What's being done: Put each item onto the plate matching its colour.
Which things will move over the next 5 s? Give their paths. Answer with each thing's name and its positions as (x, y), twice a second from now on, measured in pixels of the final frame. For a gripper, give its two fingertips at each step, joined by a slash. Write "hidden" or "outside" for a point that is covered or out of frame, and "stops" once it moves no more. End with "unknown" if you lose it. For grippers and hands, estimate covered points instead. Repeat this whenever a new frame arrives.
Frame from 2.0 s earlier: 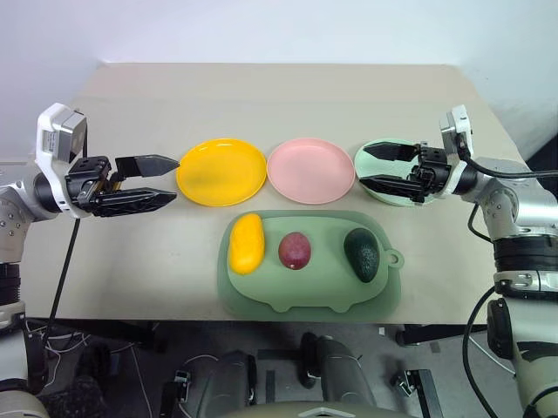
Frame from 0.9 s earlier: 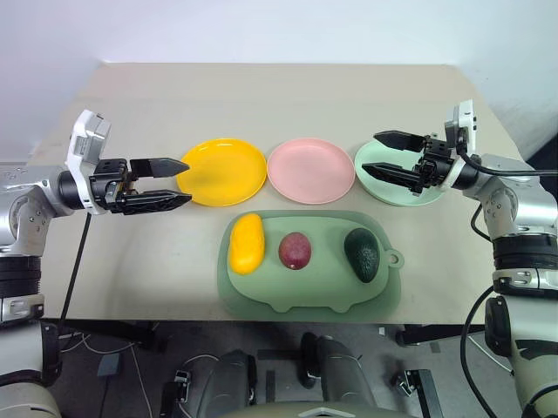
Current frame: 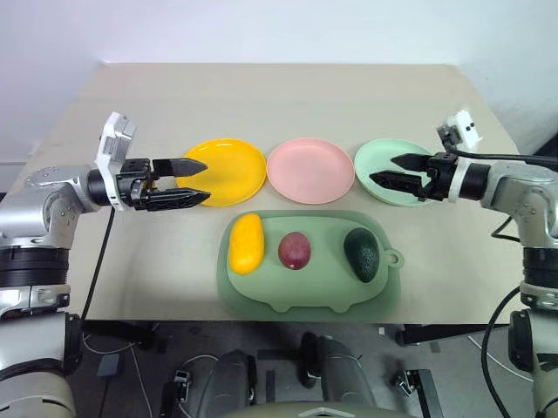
dark green avocado: (362, 253) (362, 253) (362, 253) (362, 253) (364, 254) (367, 256) (359, 244) (382, 191) (395, 179) (408, 168) (403, 169)
left gripper: (208, 167)/(211, 195) (212, 168)/(215, 193) (216, 165)/(220, 190) stops
right gripper: (390, 159)/(369, 176) (380, 206)/(357, 215) (393, 206)/(362, 212) (372, 232)/(353, 234) (362, 247)/(348, 247) (358, 258)/(348, 261) (352, 246)/(343, 249) (373, 196)/(364, 198) (388, 184)/(379, 183) (402, 172)/(393, 168) (381, 172)/(368, 168)

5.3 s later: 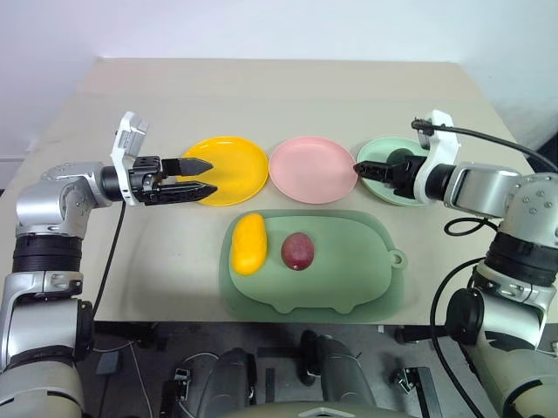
purple-red passion fruit: (297, 251) (297, 251) (297, 251) (297, 251) (297, 251) (297, 251) (307, 224) (320, 189) (321, 171) (335, 169) (343, 168)
right gripper: (368, 172)/(353, 168) (338, 213)/(324, 212) (314, 238)/(301, 237) (302, 246)/(291, 245) (296, 248)/(286, 249) (290, 250)/(282, 253) (299, 222)/(291, 223) (312, 189)/(304, 187) (318, 171)/(307, 166) (326, 134)/(315, 124) (361, 161)/(355, 168)

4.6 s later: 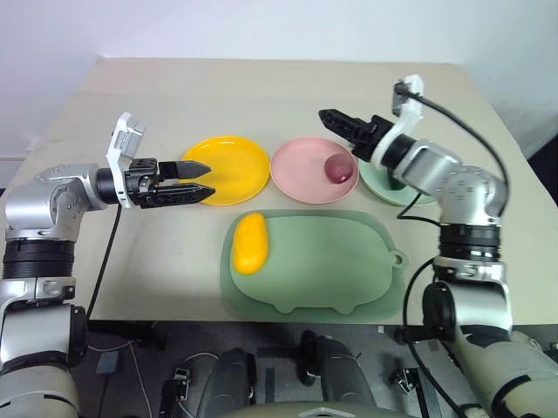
yellow mango: (249, 244) (249, 244) (250, 243) (254, 242) (255, 241) (255, 241) (256, 241) (262, 242) (261, 236) (227, 164) (209, 150)
left gripper: (211, 169)/(215, 191) (216, 171)/(220, 192) (214, 178)/(217, 198) (202, 200)/(206, 213) (227, 222)/(231, 225) (241, 228)/(247, 227) (251, 232)/(258, 231) (264, 246)/(272, 249) (262, 240)/(270, 244) (231, 180)/(237, 181) (216, 166)/(221, 166)
right gripper: (329, 125)/(318, 113) (370, 171)/(364, 181) (382, 195)/(389, 218) (385, 206)/(392, 238) (378, 207)/(384, 240) (375, 207)/(378, 239) (375, 207)/(377, 237) (375, 206)/(376, 234) (374, 205)/(375, 233) (372, 203)/(373, 231) (371, 202)/(372, 230)

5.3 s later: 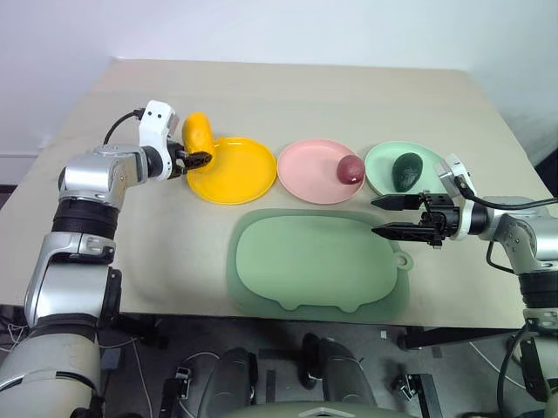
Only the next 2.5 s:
yellow mango: (199, 141) (223, 152) (211, 148) (213, 148) (218, 151) (221, 153)
left gripper: (207, 157)/(212, 157) (216, 152)/(228, 154) (216, 127)/(237, 138) (243, 183)/(251, 208) (220, 181)/(221, 209) (206, 180)/(202, 210)
right gripper: (371, 202)/(371, 230) (370, 204)/(370, 230) (367, 196)/(366, 222) (364, 184)/(361, 206) (370, 183)/(369, 206) (374, 182)/(374, 206)

